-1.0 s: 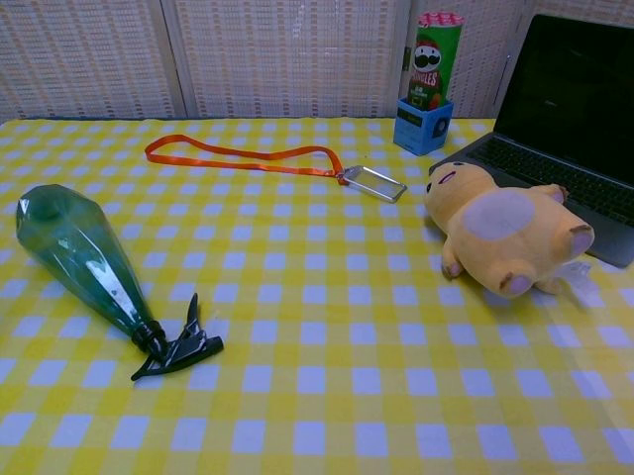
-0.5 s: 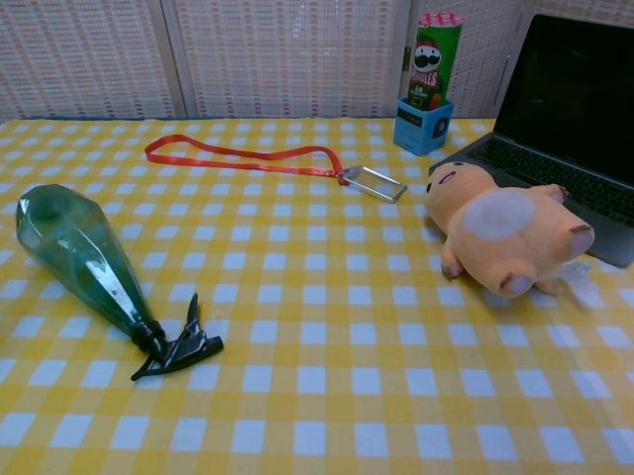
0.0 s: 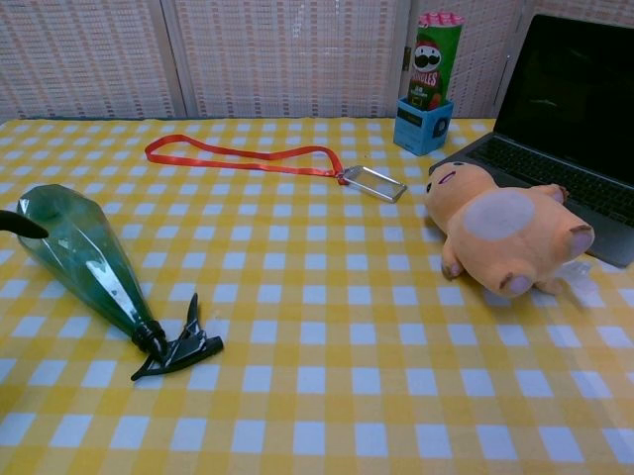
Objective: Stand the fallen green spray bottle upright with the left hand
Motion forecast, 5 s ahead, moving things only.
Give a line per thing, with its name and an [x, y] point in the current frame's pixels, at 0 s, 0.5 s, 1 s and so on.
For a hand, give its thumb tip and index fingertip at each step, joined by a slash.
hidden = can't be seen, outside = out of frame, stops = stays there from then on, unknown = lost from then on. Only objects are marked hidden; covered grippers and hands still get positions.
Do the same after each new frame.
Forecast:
green spray bottle: [101, 277] [101, 277] [100, 276] [97, 273] [92, 260] [69, 188] [48, 192] [51, 186] [80, 161] [64, 171] [70, 169]
left robot hand: [0, 329]/[47, 235] [46, 333]/[120, 247] [78, 336]/[148, 264] [94, 322]/[139, 276] [95, 299]/[126, 262] [40, 201]/[61, 152] [10, 175]/[33, 133] [11, 164]/[35, 116] [14, 156]/[46, 64] outside outside

